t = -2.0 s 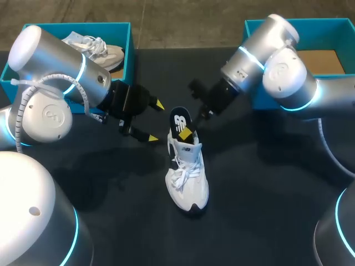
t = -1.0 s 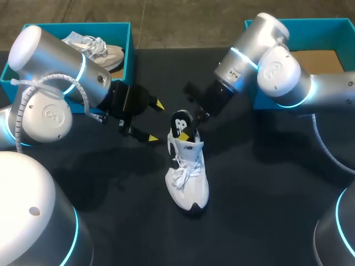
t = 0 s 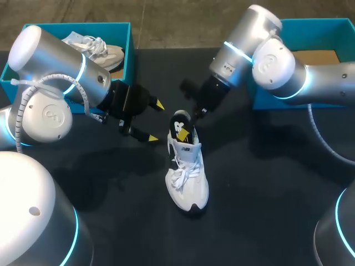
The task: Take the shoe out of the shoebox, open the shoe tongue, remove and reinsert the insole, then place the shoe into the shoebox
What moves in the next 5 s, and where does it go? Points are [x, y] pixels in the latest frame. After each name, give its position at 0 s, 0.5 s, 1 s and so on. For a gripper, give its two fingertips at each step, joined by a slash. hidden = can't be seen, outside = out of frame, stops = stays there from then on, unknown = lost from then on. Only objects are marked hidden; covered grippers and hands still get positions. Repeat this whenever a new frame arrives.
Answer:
robot's left gripper: [161, 111]/[156, 138] [161, 111]/[156, 138] [161, 111]/[156, 138] [161, 111]/[156, 138] [161, 110]/[156, 137] [152, 102]/[145, 129] [138, 86]/[130, 113] [127, 77]/[119, 104] [120, 76]/[112, 103] [116, 72]/[109, 99] [116, 73]/[109, 99]
robot's right gripper: [180, 139]/[181, 139] [180, 146]/[181, 146] [176, 141]/[180, 137] [178, 131]/[186, 123] [185, 124]/[191, 120] [195, 121]/[195, 121] [196, 122]/[196, 122] [194, 126]/[194, 126] [185, 132]/[185, 132] [182, 131]/[182, 131] [181, 138]/[181, 138]

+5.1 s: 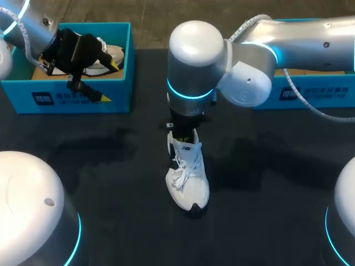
robot's right gripper: [182, 139]/[182, 139] [185, 145]/[185, 145] [183, 135]/[183, 135] [184, 133]/[184, 133] [183, 139]/[183, 139] [182, 128]/[182, 128] [181, 130]/[181, 130] [183, 135]/[183, 135] [186, 143]/[186, 143] [187, 146]/[187, 146] [189, 147]/[189, 147]

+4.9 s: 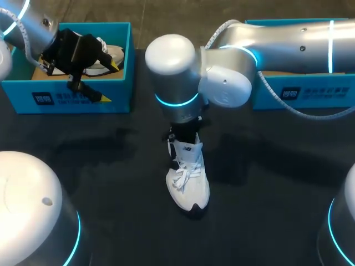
robot's right gripper: [189, 148]/[189, 148] [188, 143]/[188, 143] [187, 138]/[187, 138] [186, 138]/[186, 138] [187, 141]/[187, 141] [178, 148]/[193, 145] [172, 149]/[201, 143] [172, 154]/[202, 149] [169, 156]/[200, 150] [166, 161]/[199, 158] [177, 163]/[192, 161]

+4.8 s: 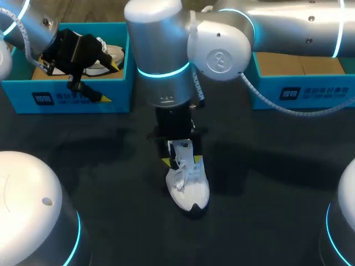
robot's right gripper: [171, 165]/[194, 163] [179, 158]/[193, 156] [183, 154]/[196, 152] [184, 149]/[197, 147] [183, 141]/[195, 139] [186, 141]/[192, 139] [186, 139]/[195, 137] [184, 128]/[195, 124] [178, 114]/[188, 104] [177, 123]/[183, 97] [177, 119]/[178, 93]

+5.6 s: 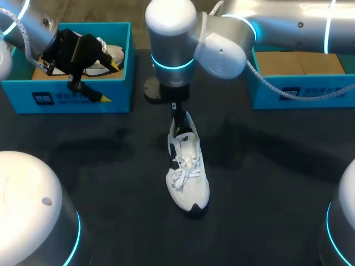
white sneaker: [187, 165] [187, 165] [188, 164] [190, 152] [194, 127] [196, 118] [199, 109] [246, 82] [287, 65] [293, 64] [311, 61]
black insole with white logo: [187, 166] [187, 166] [188, 165] [190, 153] [194, 129] [196, 119] [199, 110] [230, 90] hidden hidden hidden
robot's right gripper: [180, 125]/[177, 102] [185, 130]/[182, 109] [186, 127]/[185, 121] [182, 117]/[182, 113] [182, 85]/[182, 81] [185, 71]/[185, 67] [193, 64]/[193, 60] [236, 42]/[235, 39] [266, 31]/[266, 28] [266, 30]/[265, 27] [290, 29]/[289, 26]

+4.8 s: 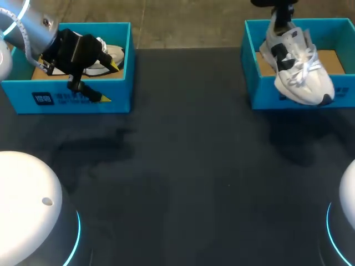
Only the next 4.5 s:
white sneaker: [297, 64] [328, 58] [341, 53] [331, 47] [322, 41] [318, 39] [318, 38] [318, 42] [318, 54] [318, 62]
robot's right gripper: [277, 30]/[276, 27] [315, 26]/[314, 23] [341, 25]/[342, 22] [350, 25]/[353, 22] outside outside outside outside outside outside

